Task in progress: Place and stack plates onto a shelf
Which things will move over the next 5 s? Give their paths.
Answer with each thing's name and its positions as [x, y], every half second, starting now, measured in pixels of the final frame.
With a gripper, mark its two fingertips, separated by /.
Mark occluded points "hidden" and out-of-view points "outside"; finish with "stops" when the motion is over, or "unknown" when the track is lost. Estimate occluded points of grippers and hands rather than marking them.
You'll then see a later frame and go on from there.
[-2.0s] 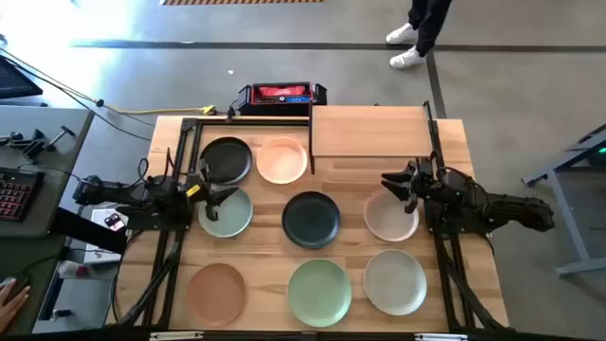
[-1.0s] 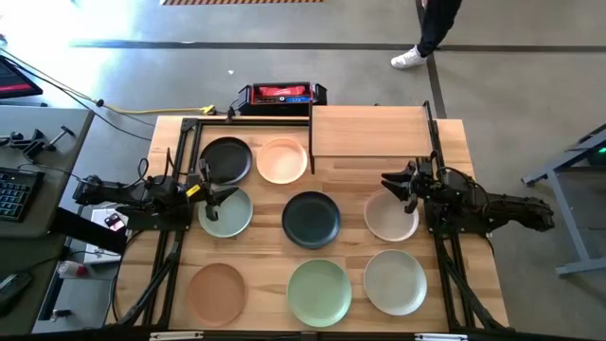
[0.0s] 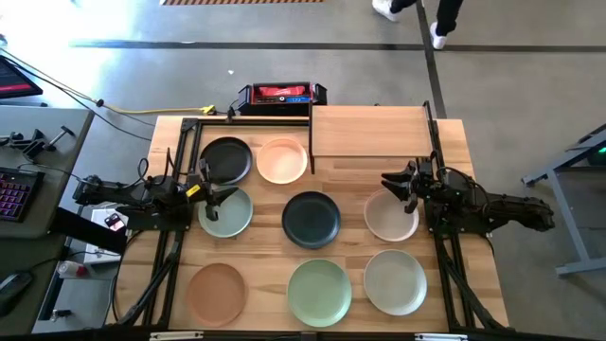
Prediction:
robot's left gripper: [237, 179]/[238, 188] [237, 179]/[238, 188] [236, 177]/[237, 184] [230, 168]/[230, 174] [220, 155]/[219, 160] [197, 131]/[197, 137] [207, 126]/[209, 134] [220, 141]/[223, 149] [225, 157]/[227, 164] [230, 164]/[232, 172] [235, 167]/[238, 175]
robot's right gripper: [381, 181]/[382, 176] [381, 181]/[382, 176] [381, 181]/[382, 176] [381, 180]/[382, 175] [386, 174]/[386, 169] [415, 158]/[414, 150] [399, 160]/[400, 154] [374, 188]/[378, 184] [365, 214]/[369, 211] [365, 233]/[370, 230] [371, 227]/[377, 223]

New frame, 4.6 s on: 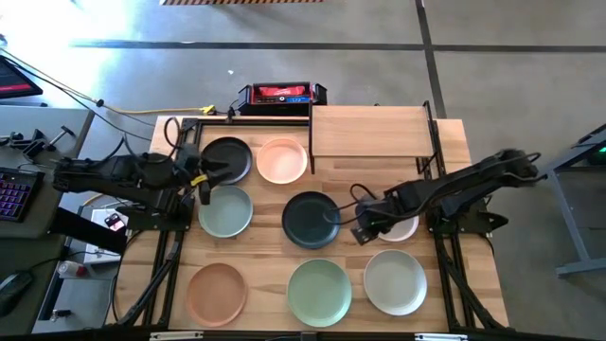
pale pink plate: [391, 215] [391, 215] [391, 215] [390, 216] [388, 217] [386, 219] [378, 217] [370, 199] [364, 170] [370, 142] [379, 125]
robot's right gripper: [364, 234]/[370, 231] [371, 227]/[377, 223] [368, 231]/[374, 227] [368, 232]/[373, 228] [371, 232]/[371, 232] [365, 234]/[366, 234] [362, 234]/[362, 234] [362, 213]/[362, 213] [356, 189]/[356, 189] [369, 157]/[369, 157] [386, 146]/[386, 146]

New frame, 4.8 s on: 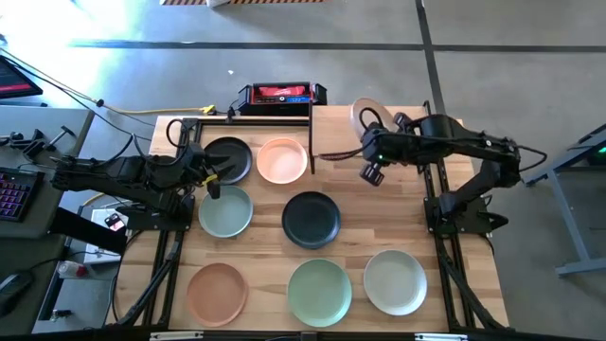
pale pink plate: [375, 124] [384, 126] [394, 128] [400, 129] stops
robot's left gripper: [231, 158]/[236, 164] [229, 154]/[234, 159] [229, 153]/[234, 159] [230, 154]/[236, 160] [231, 155]/[237, 161] [231, 155]/[237, 161] [242, 152]/[247, 159] [262, 156]/[266, 164] [274, 162]/[276, 171] [276, 174]/[278, 182] [275, 180]/[276, 188]
robot's right gripper: [372, 147]/[372, 147] [398, 149]/[398, 149] [396, 151]/[396, 151] [394, 147]/[394, 147] [396, 146]/[396, 146] [394, 148]/[396, 143] [382, 145]/[385, 140] [376, 142]/[379, 136] stops

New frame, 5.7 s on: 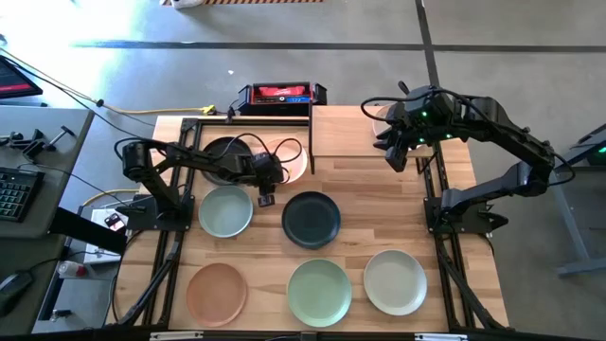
peach plate: [282, 160] [273, 161] [281, 157] [275, 144] [271, 136] [282, 158] [292, 177] [293, 179] [298, 179] [299, 180] [302, 185]
robot's left gripper: [275, 181]/[275, 187] [275, 183]/[275, 184] [282, 179]/[282, 179] [271, 165]/[271, 165] [273, 166]/[273, 166] [274, 192]/[274, 192] [278, 203]/[278, 203] [280, 204]/[280, 204] [286, 205]/[286, 205] [287, 205]/[287, 206] [289, 206]/[286, 211]
robot's right gripper: [375, 145]/[377, 139] [375, 145]/[377, 139] [375, 145]/[377, 139] [375, 144]/[378, 139] [369, 151]/[373, 147] [347, 166]/[351, 162] [332, 173]/[337, 170] [323, 178]/[330, 173] [323, 175]/[330, 171] [327, 172]/[328, 172] [329, 172]/[329, 172]

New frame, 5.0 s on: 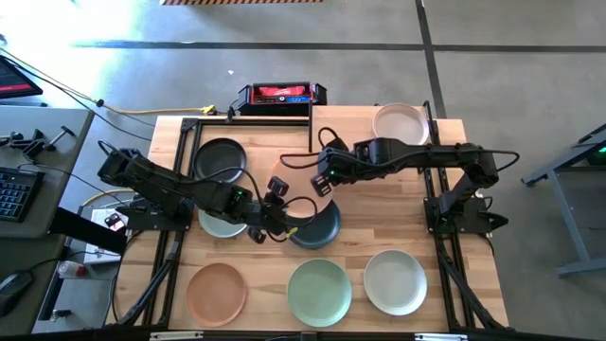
peach plate: [302, 185] [322, 175] [355, 145] [384, 132] [398, 121] [403, 117] [401, 119] [399, 123] stops
robot's left gripper: [289, 206]/[286, 211] [289, 192]/[287, 199] [289, 188]/[289, 196] [288, 179]/[289, 187] stops
robot's right gripper: [329, 172]/[329, 172] [349, 158]/[349, 158] [383, 127]/[383, 127] [412, 124]/[412, 124] [429, 123]/[429, 123] [432, 124]/[432, 124] [428, 125]/[428, 125] [428, 127]/[428, 127] [426, 130]/[432, 131] [412, 142]/[418, 142] [412, 146]/[417, 146]

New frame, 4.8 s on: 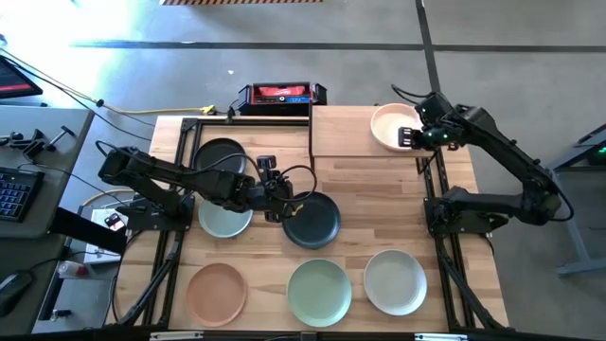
light blue-green plate: [225, 211] [225, 211] [225, 211] [225, 211] [225, 211] [225, 211] [225, 211] [230, 211] [241, 205] [250, 192] [266, 184]
robot's left gripper: [289, 178]/[290, 186] [288, 178]/[290, 186] [284, 178]/[285, 186] [257, 195]/[261, 202] [246, 209]/[251, 214] [245, 220]/[250, 225] [244, 223]/[248, 228] [245, 226]/[248, 229] [255, 232]/[255, 233] [256, 220]/[256, 220] [257, 211]/[257, 211]
robot's right gripper: [411, 145]/[416, 146] [409, 149]/[415, 149] [408, 147]/[414, 148] [396, 161]/[401, 160] [391, 164]/[396, 164] [390, 167]/[395, 166] [390, 167]/[395, 166] [390, 167]/[395, 166] [391, 165]/[396, 165] [390, 167]/[395, 166] [375, 173]/[382, 171]

